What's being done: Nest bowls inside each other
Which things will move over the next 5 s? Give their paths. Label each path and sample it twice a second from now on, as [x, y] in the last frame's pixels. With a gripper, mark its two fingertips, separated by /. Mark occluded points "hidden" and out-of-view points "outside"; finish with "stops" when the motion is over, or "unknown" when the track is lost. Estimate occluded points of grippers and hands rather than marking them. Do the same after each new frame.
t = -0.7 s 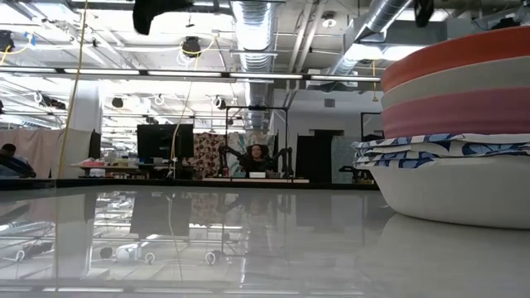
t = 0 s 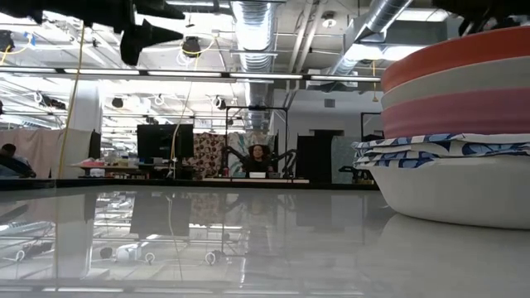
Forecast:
robot's left gripper: [184, 31]/[186, 14] [180, 50]/[183, 34] [178, 59]/[180, 44] [144, 58]/[147, 44] [128, 72]/[130, 58] [142, 88]/[140, 69] [142, 88]/[140, 70] [142, 77]/[139, 59] [135, 79]/[125, 61] [130, 74]/[117, 56] [134, 82]/[123, 64]
robot's right gripper: [429, 4]/[429, 6] [424, 26]/[423, 28] [427, 40]/[426, 41] [427, 40]/[427, 41] [427, 41]/[427, 43] [428, 55]/[427, 57] [423, 86]/[422, 87] [441, 68]/[440, 69] [437, 76]/[436, 77] [433, 78]/[432, 79] [434, 78]/[431, 81]

